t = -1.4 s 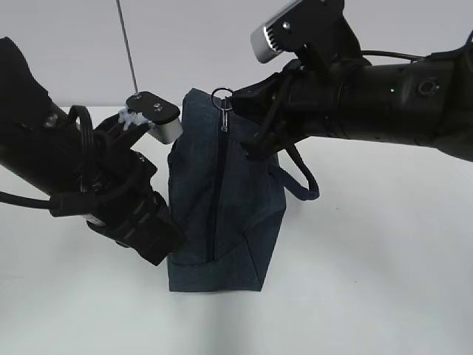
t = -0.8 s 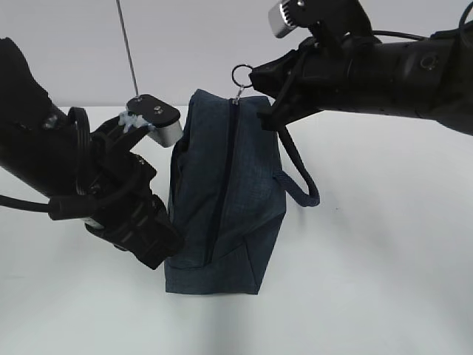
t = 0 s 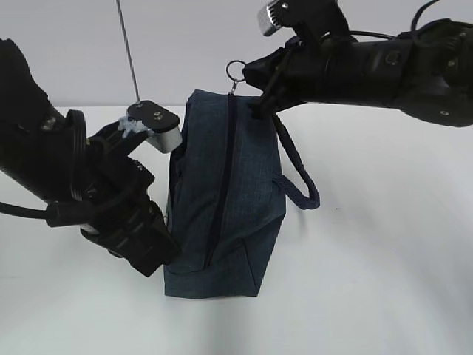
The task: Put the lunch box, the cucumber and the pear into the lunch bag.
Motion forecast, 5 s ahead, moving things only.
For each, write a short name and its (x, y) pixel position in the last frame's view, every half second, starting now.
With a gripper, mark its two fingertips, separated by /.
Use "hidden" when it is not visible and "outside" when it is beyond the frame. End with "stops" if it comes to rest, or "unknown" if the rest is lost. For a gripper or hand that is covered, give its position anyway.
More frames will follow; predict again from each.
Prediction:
robot's left gripper: (172, 257)/(172, 257) (170, 260)/(170, 260) (170, 263)/(170, 263) (167, 268)/(167, 268) (167, 262)/(168, 263) (158, 149)/(170, 154) (181, 119)/(196, 121) (193, 100)/(208, 100) (192, 100)/(206, 100) (174, 94)/(189, 94) (187, 113)/(198, 112)
robot's right gripper: (258, 72)/(258, 72) (250, 73)/(250, 73) (241, 71)/(241, 71) (259, 70)/(259, 70) (242, 77)/(242, 77) stops

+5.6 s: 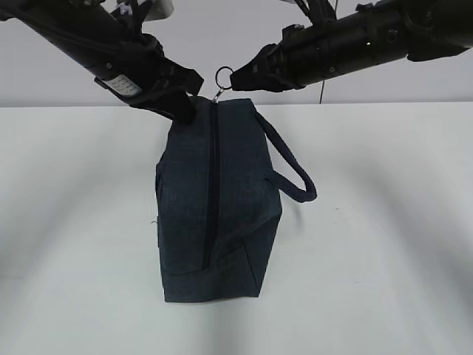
robot's right gripper: (242, 77)/(242, 77) (245, 78)/(245, 78) (247, 73)/(247, 73) (247, 80)/(247, 80) (248, 84)/(248, 84) (248, 93)/(248, 93) (248, 105)/(248, 105) (247, 114)/(247, 114) (253, 121)/(253, 121) (254, 116)/(254, 116) (249, 83)/(253, 84)

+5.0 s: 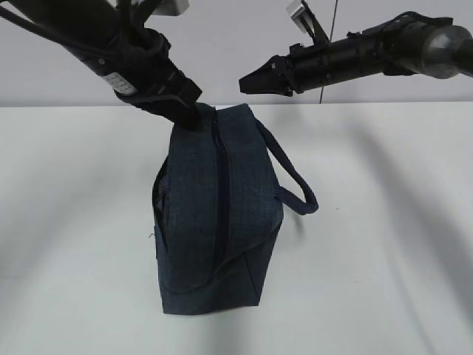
dark blue lunch bag: (217, 206) (211, 202) (204, 197) (202, 195) (215, 205) (223, 218) (214, 223) stops
robot's left gripper: (194, 123)/(196, 124) (196, 115)/(197, 116) (179, 107)/(181, 108) (188, 114)/(189, 116) (228, 132)/(229, 133) (235, 137)/(236, 138) (228, 135)/(228, 137) (227, 133)/(228, 135) stops
robot's right gripper: (249, 83)/(253, 84) (244, 82)/(253, 86) (244, 84)/(252, 88) (251, 82)/(259, 86) (267, 78)/(276, 84) (267, 90)/(276, 96) (279, 90)/(287, 99) (293, 99)/(300, 109) (298, 91)/(304, 99) (304, 96)/(310, 102) (304, 126)/(311, 133)

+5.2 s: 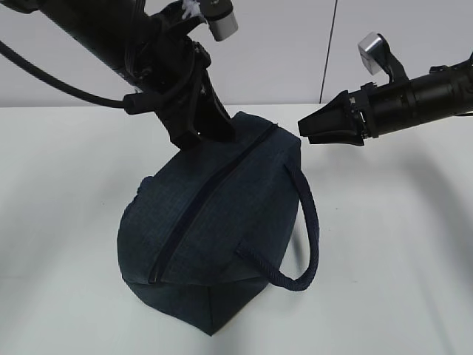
dark blue lunch bag: (214, 223) (214, 223) (214, 223) (214, 222) (214, 221) (214, 219) (214, 209) (216, 200) (217, 194) stops
robot's left gripper: (228, 131)/(229, 133) (228, 131)/(229, 133) (229, 131)/(229, 133) (229, 131)/(229, 133) (229, 131)/(229, 132) (229, 129)/(230, 131) (235, 119)/(236, 121) (237, 108)/(238, 109) stops
robot's right gripper: (303, 126)/(311, 133) (287, 126)/(295, 132) (287, 122)/(294, 128) (282, 125)/(289, 130) (296, 130)/(301, 132) (305, 113)/(310, 110) (312, 113)/(316, 102) (320, 146)/(322, 132) (316, 143)/(317, 128) (308, 126)/(310, 112) (299, 128)/(301, 113)

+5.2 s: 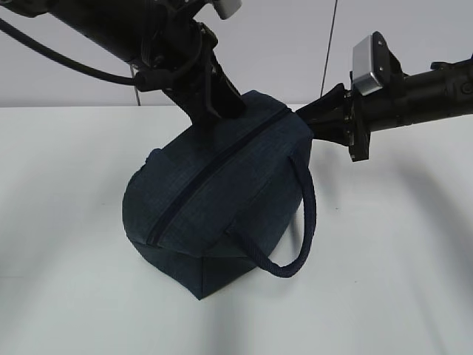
robot's left gripper: (240, 106)/(241, 108) (240, 106)/(241, 108) (240, 106)/(241, 107) (241, 106)/(241, 107) (241, 103)/(242, 105) (243, 101)/(244, 103) (243, 99)/(245, 102) (232, 80)/(248, 99) (155, 68)/(177, 73) (101, 109)/(125, 110) (102, 122)/(125, 121)
robot's right gripper: (299, 127)/(301, 114) (300, 128)/(301, 118) (295, 130)/(296, 120) (297, 126)/(297, 126) (305, 138)/(305, 138) (308, 150)/(308, 150) (305, 159)/(309, 144) (311, 142)/(327, 121) (318, 127)/(342, 121) (308, 102)/(331, 107) (319, 98)/(343, 102)

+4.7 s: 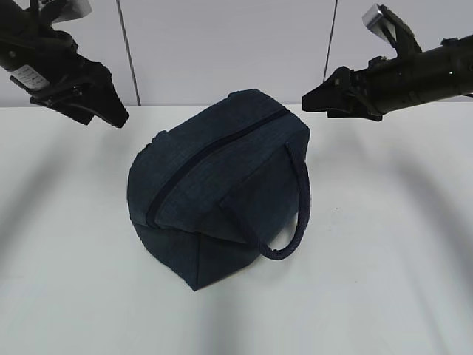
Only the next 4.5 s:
robot's left gripper: (99, 120)/(122, 120) (105, 121)/(128, 119) (109, 116)/(132, 114) (110, 112)/(133, 109) (94, 111)/(117, 112) (51, 65)/(78, 66) outside/(7, 89) outside stops
robot's right gripper: (307, 103)/(329, 108) (348, 83)/(377, 78) (457, 63)/outside (382, 94)/(412, 89) (372, 73)/(401, 64) (470, 2)/outside outside stops

